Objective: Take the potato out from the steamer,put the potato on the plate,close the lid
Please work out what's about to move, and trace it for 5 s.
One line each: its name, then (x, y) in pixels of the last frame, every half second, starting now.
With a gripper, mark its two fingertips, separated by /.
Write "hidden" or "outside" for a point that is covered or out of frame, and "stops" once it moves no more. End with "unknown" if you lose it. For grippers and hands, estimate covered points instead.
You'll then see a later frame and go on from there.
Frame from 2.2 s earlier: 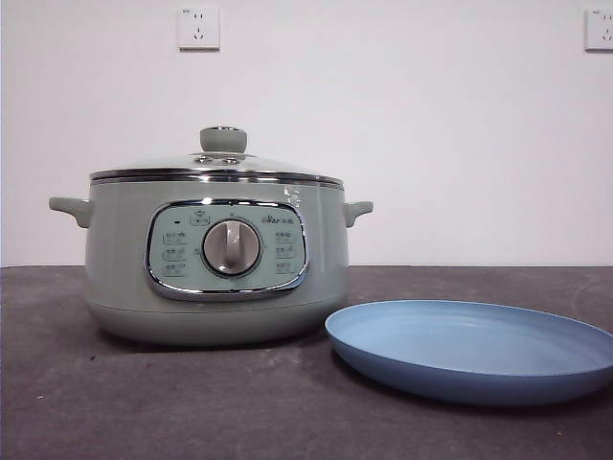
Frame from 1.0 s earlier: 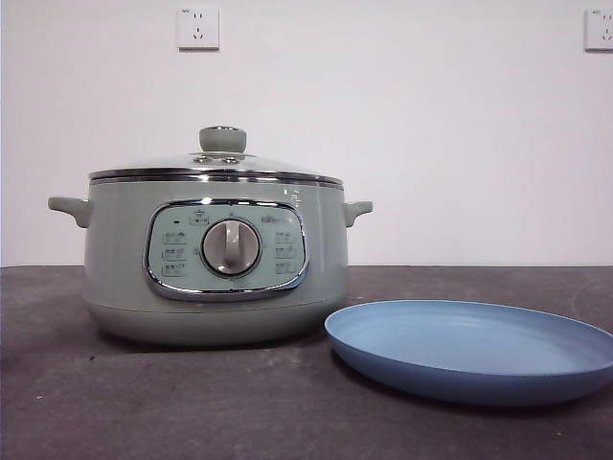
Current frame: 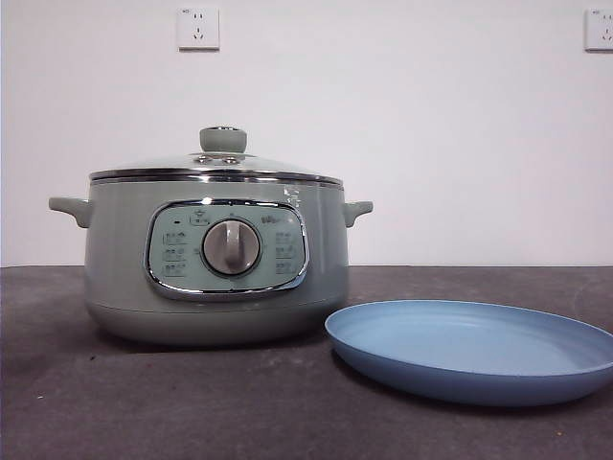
glass lid with knob: (217, 163) (217, 163) (217, 163) (217, 163) (217, 163) (217, 163) (217, 163) (210, 131) (150, 41) hidden hidden
left gripper: outside outside outside outside (164, 76)/(223, 43) (194, 125)/(249, 109) (205, 150)/(252, 144) (199, 112)/(241, 107) outside outside outside
right gripper: outside outside outside outside outside outside outside outside (412, 0)/(463, 46) (318, 0)/(383, 65) (209, 73)/(291, 125)

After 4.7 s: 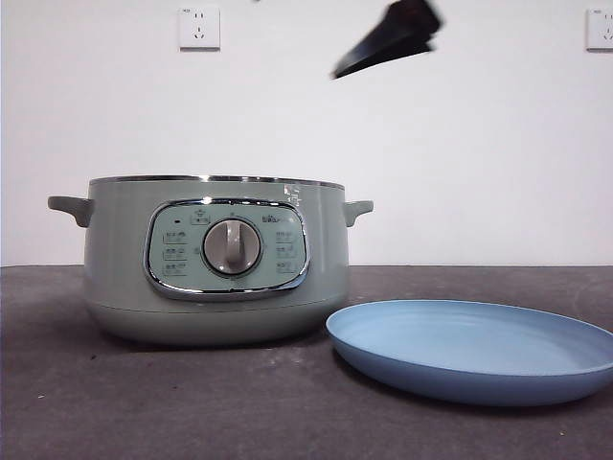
orange-brown potato: hidden hidden hidden hidden hidden hidden (289, 57) (404, 66) (464, 209) (472, 308) (474, 321)
right gripper: (256, 0)/(331, 77) (179, 119)/(266, 156) (174, 194)/(257, 204) (176, 225)/(257, 230) (195, 238)/(250, 241) (199, 213)/(253, 215) (249, 53)/(320, 64) (359, 63)/(441, 51) (415, 206)/(492, 190) (423, 302)/(498, 289) (420, 312)/(501, 302)

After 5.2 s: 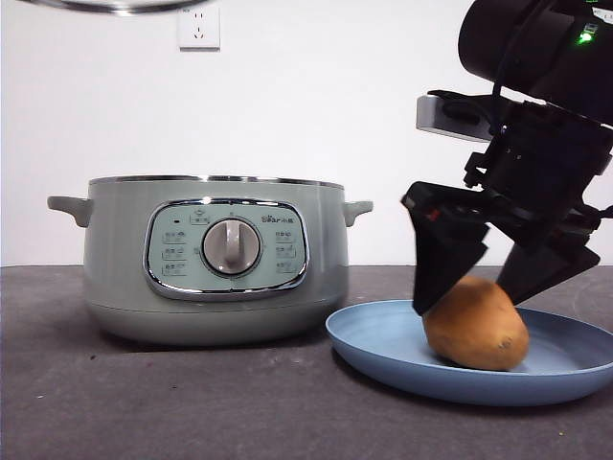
glass lid with knob: (110, 0) (172, 39) (206, 115) (219, 157) (219, 164) stops
left gripper: outside outside (201, 88)/(243, 87) (212, 138)/(253, 138) (210, 150)/(253, 148) (208, 152)/(254, 149) outside outside outside outside outside
right gripper: (419, 314)/(502, 305) (408, 242)/(500, 250) outside outside outside outside outside (561, 0)/(577, 32) outside outside outside

